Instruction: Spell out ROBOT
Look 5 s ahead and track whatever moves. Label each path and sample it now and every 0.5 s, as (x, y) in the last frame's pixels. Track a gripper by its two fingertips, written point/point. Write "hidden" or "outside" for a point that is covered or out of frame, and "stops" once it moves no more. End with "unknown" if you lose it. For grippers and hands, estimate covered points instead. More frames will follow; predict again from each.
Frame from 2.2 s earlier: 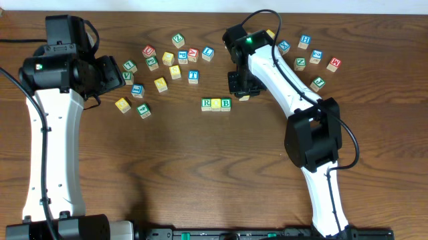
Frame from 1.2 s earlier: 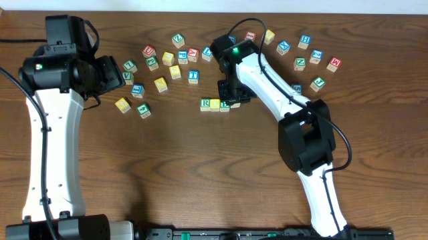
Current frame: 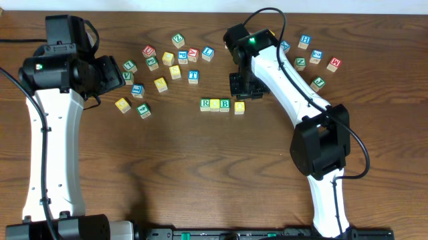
robot's right gripper: (243, 98)/(250, 98) (248, 113)/(252, 112) (245, 113)/(249, 113) (247, 111)/(249, 111) (249, 104)/(252, 104) (248, 109)/(251, 109) (245, 109)/(248, 109) (244, 109)/(247, 108) (243, 109)/(246, 108) (242, 109)/(246, 108) (242, 116)/(242, 116)

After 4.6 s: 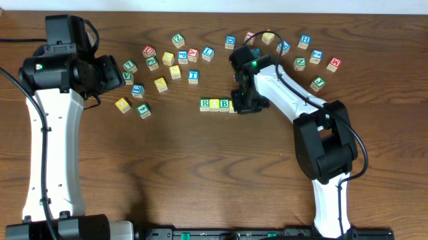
robot's left gripper: (92, 85)/(117, 76) (92, 85)/(117, 76) (92, 85)/(117, 76) (92, 85)/(117, 76) (92, 85)/(117, 76) (85, 84)/(110, 75) (79, 84)/(105, 75) stops
robot's right gripper: (243, 111)/(248, 111) (239, 117)/(239, 117) (235, 114)/(235, 114) (233, 114)/(233, 114) (227, 84)/(234, 84) (198, 43)/(207, 42) (181, 64)/(194, 63) (185, 68)/(198, 68) (185, 70)/(199, 70) (189, 73)/(197, 73) (206, 75)/(212, 74)

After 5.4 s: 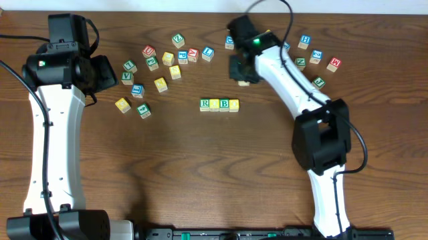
blue T block: (243, 80) (251, 103) (249, 111) hidden hidden hidden hidden hidden (247, 104) stops
robot's right gripper: (242, 76)/(249, 77) (247, 100)/(255, 100) (244, 106)/(254, 106) (250, 99)/(257, 99) (250, 119)/(250, 119) (251, 122)/(251, 122) (250, 113)/(250, 113) (251, 109)/(251, 109) (254, 90)/(254, 90) (252, 92)/(252, 92) (251, 94)/(252, 94)

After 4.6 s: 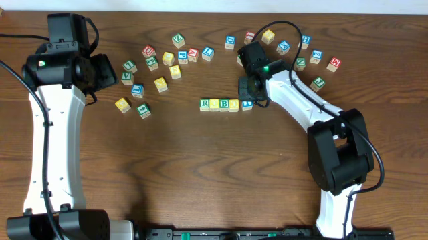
robot's left gripper: (80, 84)/(106, 75) (80, 84)/(106, 75) (80, 84)/(106, 75) (80, 84)/(106, 75) (80, 84)/(106, 75) (80, 84)/(106, 75) (80, 84)/(106, 75) (80, 83)/(106, 74) (73, 72)/(104, 63) (57, 73)/(100, 60) (57, 73)/(101, 60)
robot's right gripper: (252, 93)/(252, 93) (251, 94)/(252, 94) (251, 96)/(251, 96) (251, 97)/(251, 97) (251, 98)/(251, 98) (248, 99)/(248, 99) (247, 99)/(247, 99) (245, 90)/(250, 90) (255, 68)/(271, 69) (287, 63)/(326, 65) (292, 70)/(332, 72)

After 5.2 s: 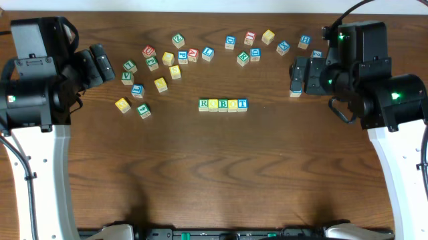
robot's left gripper: (57, 73)/(101, 60) (57, 73)/(101, 60) (58, 73)/(101, 60) (58, 73)/(101, 60) (58, 73)/(102, 60) (58, 73)/(102, 60) (49, 71)/(92, 57) (51, 97)/(93, 81) (72, 135)/(108, 120) (83, 146)/(117, 132) (84, 147)/(117, 133)
robot's right gripper: (294, 69)/(335, 71) (322, 50)/(365, 54) (328, 94)/(369, 96) (313, 134)/(348, 135) stops

